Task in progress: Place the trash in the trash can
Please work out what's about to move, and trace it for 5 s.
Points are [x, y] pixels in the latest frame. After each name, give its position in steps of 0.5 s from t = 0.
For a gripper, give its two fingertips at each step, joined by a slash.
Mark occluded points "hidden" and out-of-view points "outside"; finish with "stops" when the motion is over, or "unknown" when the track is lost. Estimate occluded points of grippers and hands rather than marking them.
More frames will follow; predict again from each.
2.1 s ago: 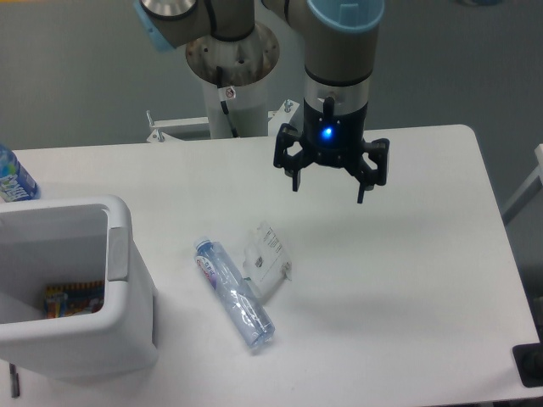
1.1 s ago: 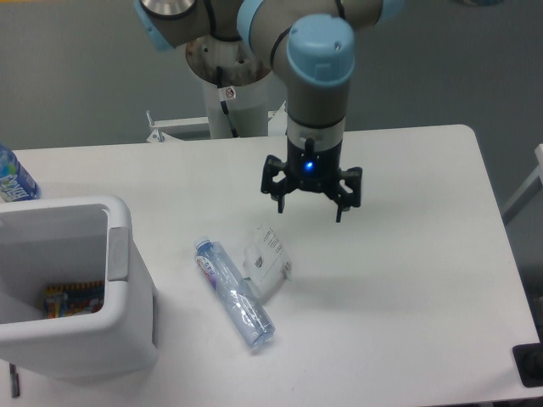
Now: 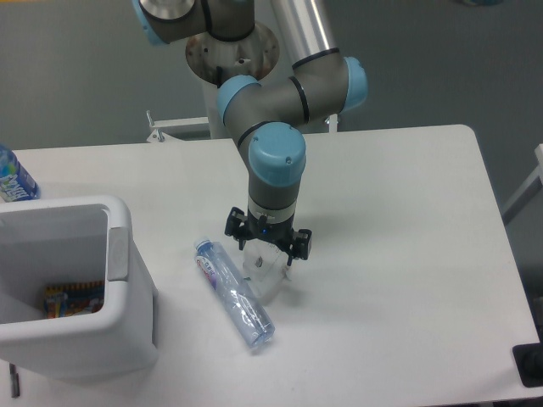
white plastic wrapper: [267, 261] [268, 264] [269, 266] [277, 272] [281, 280] [265, 298] [172, 282] [47, 266] [60, 284] [71, 291] [72, 291]
gripper: [270, 264]/[226, 249] [268, 265]/[225, 251] [253, 261]/[219, 249] [250, 255]/[246, 253] [260, 257]/[260, 257] [263, 266]/[263, 266] [173, 232]/[173, 232] [16, 209]/[16, 209] [42, 223]/outside [78, 225]/outside [219, 258]/[150, 255]

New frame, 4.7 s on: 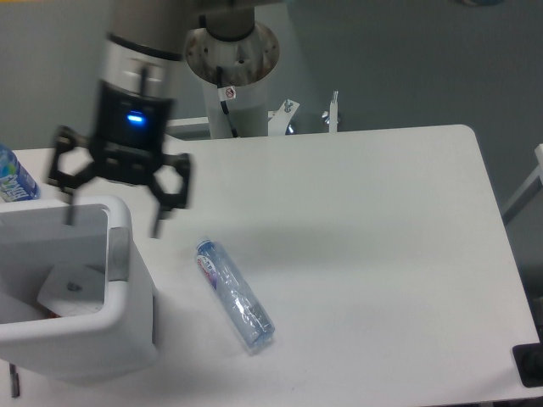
clear plastic bottle: [235, 294] [235, 294] [235, 294] [235, 294] [235, 294] [235, 294] [235, 294] [235, 295] [236, 295] [245, 294] [259, 295]
gripper: [130, 228]/[52, 214] [233, 272]/[168, 272] [266, 297]/[211, 309] [252, 293]/[204, 306] [243, 293]/[198, 306] [246, 294]/[202, 307] [247, 294]/[204, 307] [239, 293]/[203, 303] [233, 291]/[206, 299] [234, 289]/[207, 296] [260, 298]/[233, 306]

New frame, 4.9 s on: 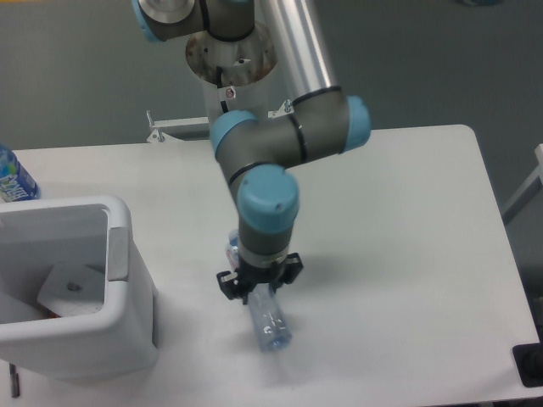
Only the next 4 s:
white plastic wrapper: [72, 291] [72, 291] [72, 291] [72, 291] [72, 291] [72, 292] [69, 296] [67, 300] [66, 301]
clear plastic bottle: [259, 293] [258, 299] [257, 305] [161, 278] [57, 268] [27, 275] [54, 284] [81, 292] [90, 295]
gripper: [253, 288]/[226, 295] [291, 328]/[259, 336] [278, 314]/[235, 315] [166, 277]/[115, 270] [65, 271]/[13, 259] [28, 278]/outside [46, 272]/outside [96, 258]/[15, 239] [236, 240]/[158, 235]

